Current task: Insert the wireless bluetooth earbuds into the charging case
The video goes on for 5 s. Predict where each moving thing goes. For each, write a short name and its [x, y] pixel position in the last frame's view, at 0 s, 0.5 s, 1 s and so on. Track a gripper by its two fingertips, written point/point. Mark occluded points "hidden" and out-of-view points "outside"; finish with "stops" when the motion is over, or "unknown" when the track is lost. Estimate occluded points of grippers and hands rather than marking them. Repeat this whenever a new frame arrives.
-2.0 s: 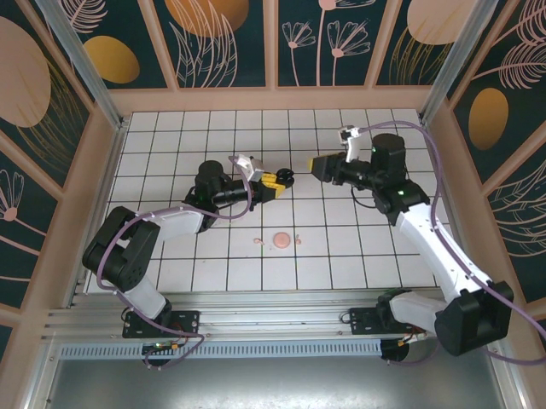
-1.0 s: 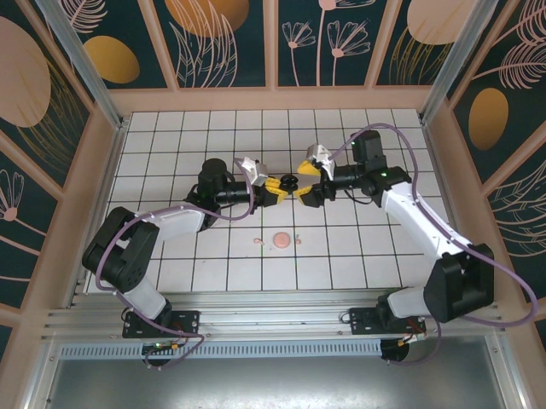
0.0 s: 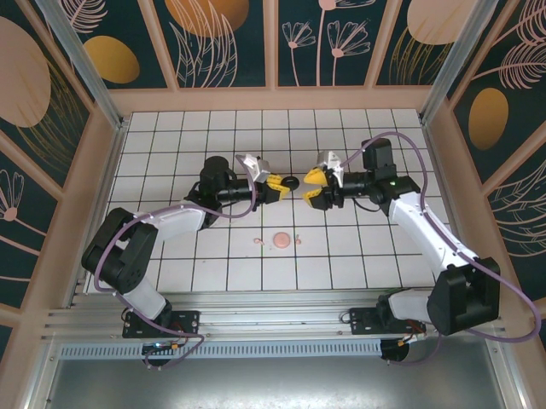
black charging case: [289, 183] [303, 176] [317, 168] [323, 170] [324, 179] [326, 187] hidden hidden hidden hidden [326, 189]
robot's left gripper: [287, 185]/[287, 188] [296, 161]/[298, 162] [317, 160]/[320, 160] [324, 180]/[327, 179] [329, 187]/[331, 186] [325, 193]/[330, 191] [319, 194]/[329, 191] [306, 186]/[318, 185] [257, 191]/[269, 188] [226, 197]/[238, 192] [225, 199]/[235, 194]
robot's right gripper: [302, 196]/[305, 181] [336, 164]/[346, 165] [361, 172]/[371, 179] [363, 179]/[372, 187] [363, 179]/[372, 188] [363, 180]/[372, 188] [363, 183]/[372, 192] [354, 186]/[364, 195] [307, 211]/[321, 215] [276, 226]/[295, 228] [274, 238]/[293, 238]

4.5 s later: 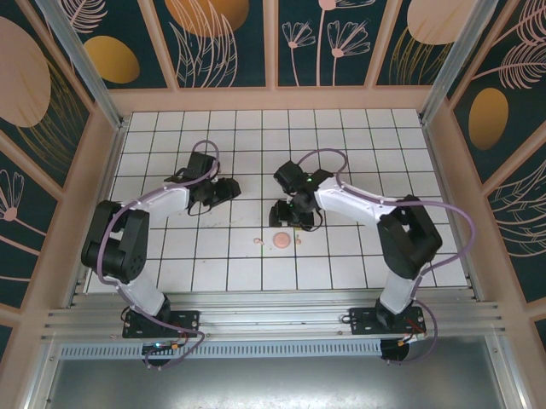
pink charging case: [282, 240] [282, 240] [282, 240] [280, 231] [283, 199] [292, 174] [286, 172] [277, 173] [273, 175] [276, 180] [282, 185]
robot's left gripper: [226, 197]/[237, 192] [225, 199]/[235, 194] [224, 201]/[235, 195] [225, 199]/[235, 194] [233, 169]/[241, 169] [243, 165]/[251, 171] [257, 168]/[265, 179] [267, 167]/[274, 179] [270, 169]/[277, 180] [273, 172]/[276, 177] [281, 181]/[283, 185]
robot's right gripper: [276, 226]/[294, 228] [274, 238]/[293, 238] [275, 241]/[291, 241] [276, 240]/[289, 240] [276, 181]/[286, 186] [292, 170]/[297, 177] [286, 164]/[289, 171] [277, 170]/[279, 177] [273, 171]/[276, 178] [274, 169]/[277, 177] [292, 174]/[302, 172]

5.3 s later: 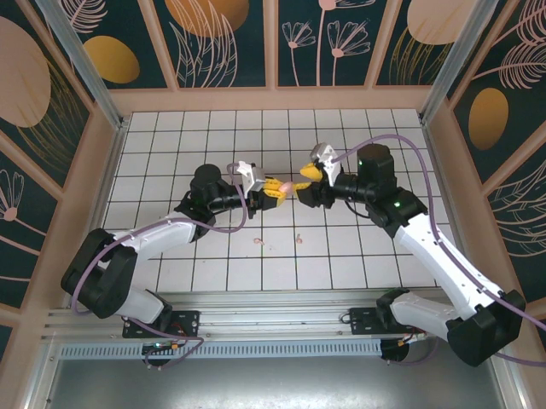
robot's right gripper: [293, 187]/[301, 173] [294, 196]/[295, 179] [292, 201]/[291, 190] [293, 198]/[292, 194] [292, 194]/[291, 190] [291, 194]/[291, 190] [291, 194]/[291, 190] [291, 195]/[291, 191] [290, 196]/[290, 187] [293, 181]/[294, 170] [294, 190]/[294, 173]

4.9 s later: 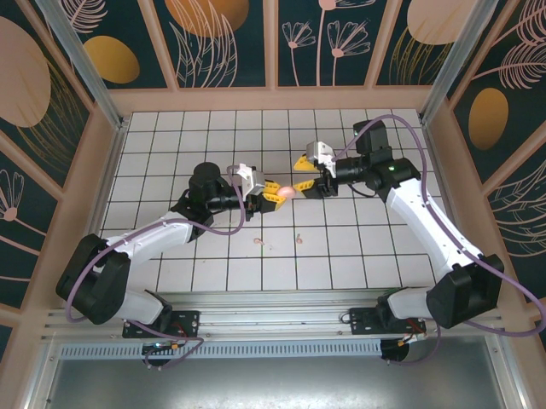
robot's right gripper: [294, 187]/[295, 170] [291, 196]/[291, 178] [289, 195]/[288, 177] [289, 187]/[290, 169] [290, 182]/[293, 165] [290, 181]/[293, 164] [294, 183]/[297, 166] [294, 186]/[296, 170] [289, 187]/[289, 177] stops

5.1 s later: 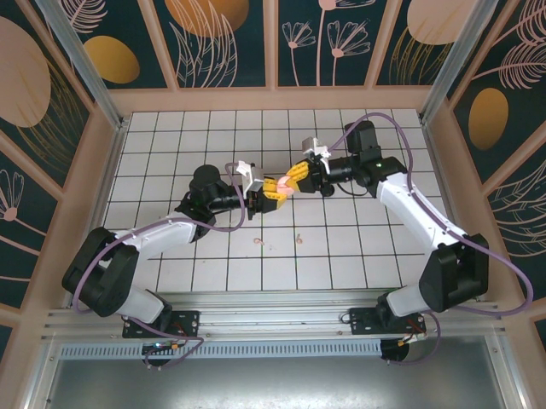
pink charging case: [285, 186] [285, 186] [286, 187] [286, 187] [277, 191] [265, 194] [261, 194] stops
robot's left gripper: [285, 190]/[286, 197] [285, 190]/[286, 195] [286, 193]/[287, 197] [285, 191]/[286, 196] [278, 199]/[279, 203] [266, 200]/[268, 203] [259, 200]/[262, 203] stops
robot's right gripper: [288, 182]/[288, 178] [288, 181]/[288, 178] [289, 182]/[289, 173] [292, 179]/[293, 167] [307, 181]/[315, 176] [297, 230]/[306, 231] [292, 229]/[302, 227] [306, 221]/[308, 207] [306, 243]/[299, 229] [301, 249]/[294, 236] [302, 247]/[298, 234]

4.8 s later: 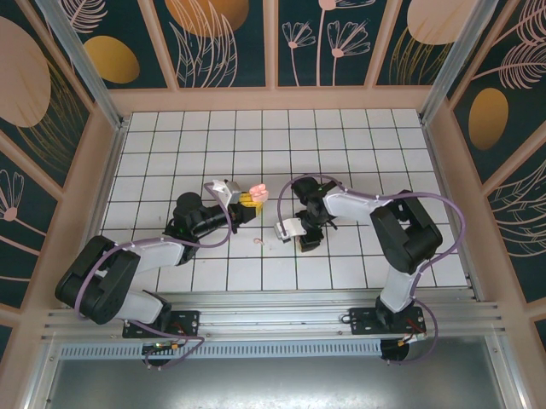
pink charging case: [258, 193] [260, 195] [260, 195] [260, 195] [260, 195] [260, 195] [260, 196] [263, 193] [270, 191] [280, 189] [282, 187]
pink earbud: [299, 239] [299, 239] hidden hidden hidden hidden hidden hidden [303, 210] [303, 190] [291, 182]
robot's left gripper: [259, 199]/[261, 203] [260, 201]/[262, 204] [260, 201]/[262, 204] [260, 201]/[262, 204] [260, 201]/[262, 204] [260, 201]/[262, 204] [260, 202]/[262, 205] [260, 199]/[262, 202] [272, 197]/[274, 200] [280, 195]/[281, 198] [283, 192]/[285, 196]
robot's right gripper: [301, 248]/[296, 235] [305, 249]/[302, 239] [305, 247]/[304, 239] [299, 246]/[298, 237] [297, 249]/[296, 240] [298, 252]/[298, 244] [298, 249]/[298, 245] [297, 236]/[297, 233] [304, 211]/[305, 209] [305, 189]/[305, 187] [292, 183]/[293, 181]

